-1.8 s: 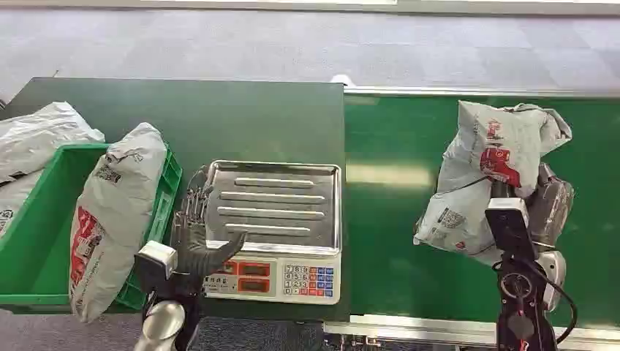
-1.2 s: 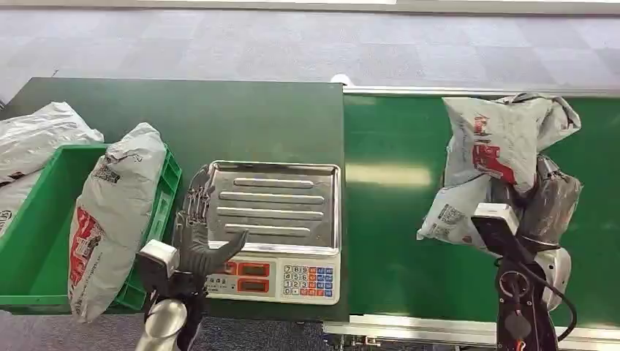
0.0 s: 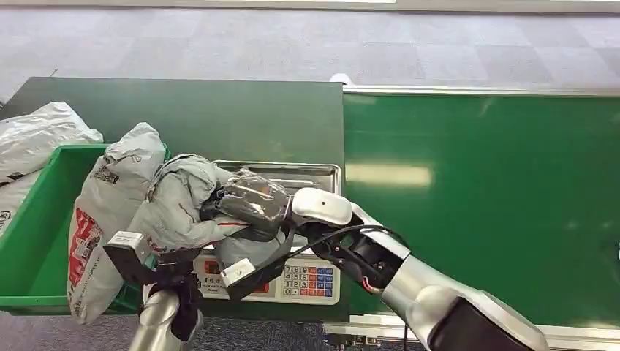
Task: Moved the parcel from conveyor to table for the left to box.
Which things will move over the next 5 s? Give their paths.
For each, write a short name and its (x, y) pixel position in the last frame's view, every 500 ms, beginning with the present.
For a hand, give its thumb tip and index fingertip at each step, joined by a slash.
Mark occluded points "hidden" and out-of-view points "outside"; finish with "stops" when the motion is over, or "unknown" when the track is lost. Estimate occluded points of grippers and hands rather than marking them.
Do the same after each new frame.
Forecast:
crumpled grey parcel with red print: (211, 209) (221, 184) (269, 123) (277, 149) (285, 175) (291, 190) (293, 189) stops
flat white parcel with red print: hidden (617, 260) (614, 264) (611, 266) (607, 268) (604, 270) (601, 270) (598, 271) (595, 272) (592, 272) (589, 273)
left robot hand: (205, 217)/(163, 167) (203, 206)/(149, 164) (209, 205)/(154, 158) (210, 206)/(154, 160) (210, 208)/(153, 162) (210, 209)/(154, 163) (210, 210)/(155, 164) (214, 213)/(161, 163) (235, 218)/(187, 157) (265, 224)/(232, 157) (296, 225)/(285, 173)
right robot hand: (222, 222)/(201, 210) (237, 179)/(221, 160) (296, 138)/(290, 105) (291, 152)/(286, 121) (285, 166)/(283, 138) (295, 173)/(301, 142) (329, 170)/(351, 126) (370, 166)/(409, 115) (421, 160)/(477, 124) (396, 174)/(438, 131) (374, 186)/(405, 139)

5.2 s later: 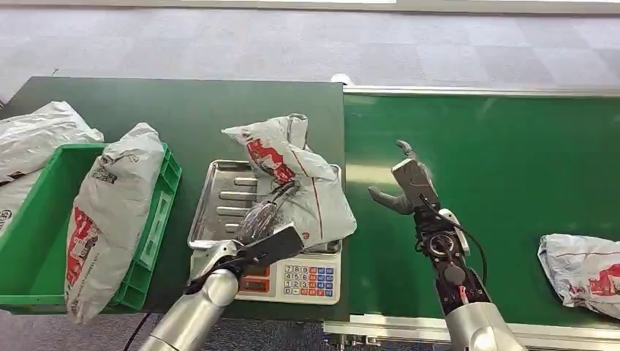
crumpled grey parcel with red print: (295, 186) (300, 183) (295, 181) (279, 180) (249, 190) (171, 197) (77, 196) (63, 190) (78, 201) (87, 215) (92, 222)
flat white parcel with red print: (587, 273) (584, 274) (580, 274) (576, 274) (573, 274) (569, 274) (566, 274) (561, 274) (555, 274) (550, 274) (548, 274)
left robot hand: (303, 223)/(295, 181) (311, 217)/(306, 181) (300, 212)/(289, 187) (273, 210)/(268, 186) (232, 203)/(221, 173) (161, 208)/(140, 179) (79, 215)/(52, 192) (45, 196)/(25, 176) (72, 187)/(30, 173) (26, 198)/(7, 205) (56, 212)/(2, 170)
right robot hand: (370, 189)/(399, 142) (375, 186)/(406, 138) (377, 188)/(409, 140) (377, 185)/(410, 138) (379, 187)/(411, 141) (386, 190)/(418, 146) (396, 201)/(431, 159) (402, 220)/(438, 178) (395, 220)/(431, 169) (390, 217)/(427, 162) (398, 206)/(441, 151)

